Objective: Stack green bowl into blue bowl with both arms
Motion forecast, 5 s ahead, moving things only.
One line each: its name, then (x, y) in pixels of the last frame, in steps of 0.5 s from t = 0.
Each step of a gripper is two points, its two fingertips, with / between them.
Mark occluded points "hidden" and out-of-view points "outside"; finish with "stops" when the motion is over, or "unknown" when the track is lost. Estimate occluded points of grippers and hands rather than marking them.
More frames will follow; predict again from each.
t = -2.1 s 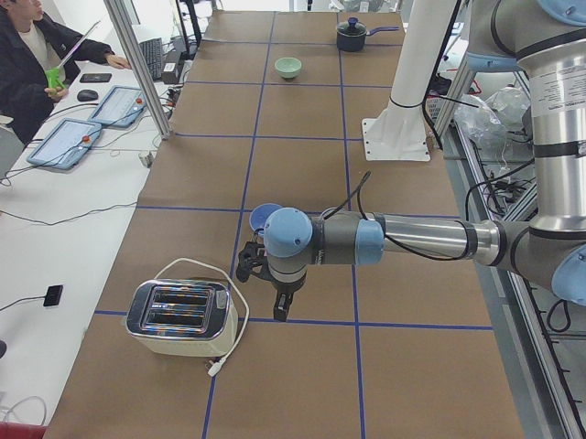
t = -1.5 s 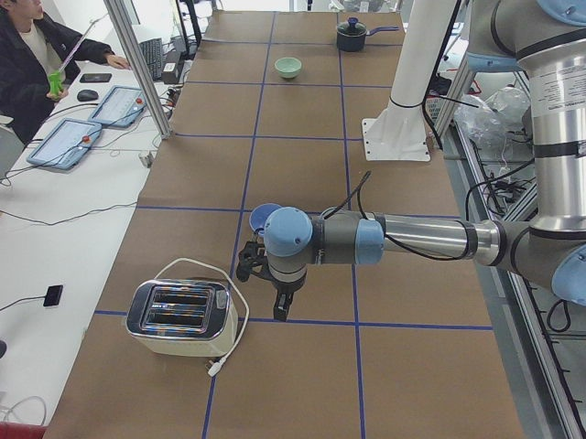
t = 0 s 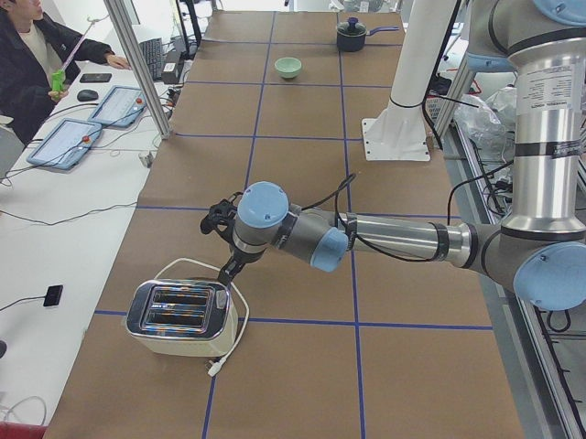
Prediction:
blue bowl: hidden hidden (266, 218) (264, 211) (263, 205) (268, 178) (279, 137) (290, 127) stops
robot's left gripper: (229, 278)/(251, 252) (252, 256)/(267, 232) (260, 250)/(270, 228) (256, 245)/(264, 228) (260, 231)/(261, 229) (260, 188)/(260, 187) (279, 149)/(279, 148) (288, 139)/(288, 139) (288, 142)/(289, 139) (279, 146)/(285, 131) (259, 188)/(272, 171)
robot's right gripper: (288, 12)/(284, 4) (286, 29)/(283, 22) (286, 37)/(284, 29) stops

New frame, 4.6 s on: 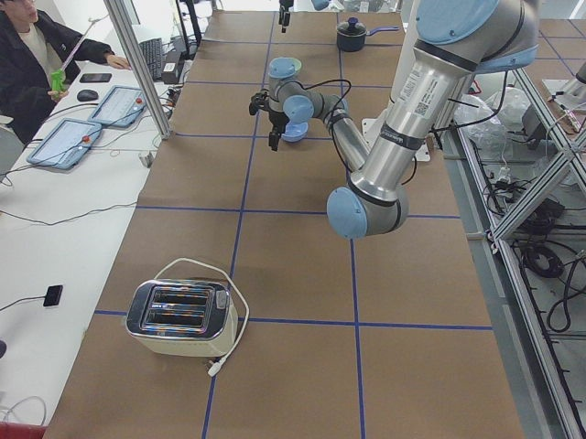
green bowl: (287, 68) (287, 68) (287, 68) (288, 68) (288, 68) (288, 68) (283, 67) (283, 85) (286, 106) (289, 119) (292, 124)
robot's left gripper: (275, 151)/(282, 135) (250, 210)/(266, 192) (247, 303)/(266, 275) (260, 333)/(275, 297) (259, 332)/(274, 296) (259, 333)/(274, 296) (260, 334)/(274, 298) (264, 337)/(278, 300) stops
robot's right gripper: (286, 37)/(283, 30) (287, 40)/(284, 33) (289, 46)/(285, 39) (290, 57)/(286, 49) (291, 64)/(287, 58) (288, 65)/(288, 64) (283, 65)/(283, 65) (272, 76)/(272, 76) (282, 100)/(282, 100) (297, 115)/(297, 115) (297, 118)/(297, 117)

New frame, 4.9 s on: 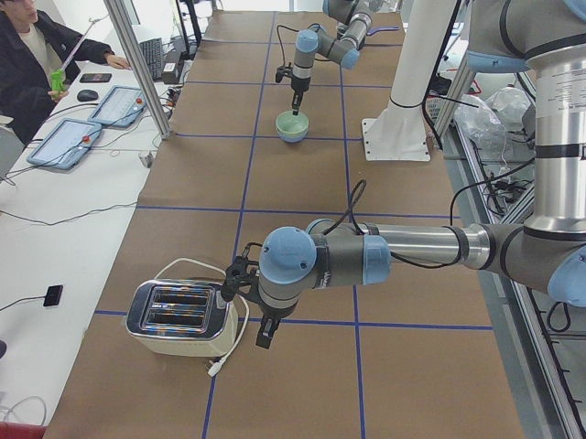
robot's left gripper: (266, 337)/(280, 300) (266, 337)/(280, 300) (266, 337)/(280, 300) (267, 337)/(280, 301) (265, 330)/(269, 293) (261, 323)/(270, 289) (264, 321)/(274, 288) (270, 320)/(279, 288) (273, 322)/(282, 290) (274, 321)/(283, 289) (282, 326)/(291, 293)
robot's right gripper: (297, 118)/(297, 117) (296, 119)/(297, 118) (296, 119)/(296, 119) (285, 113)/(287, 109) (266, 90)/(271, 81) (258, 60)/(261, 52) (270, 28)/(271, 20) (297, 10)/(296, 2) (309, 8)/outside stops

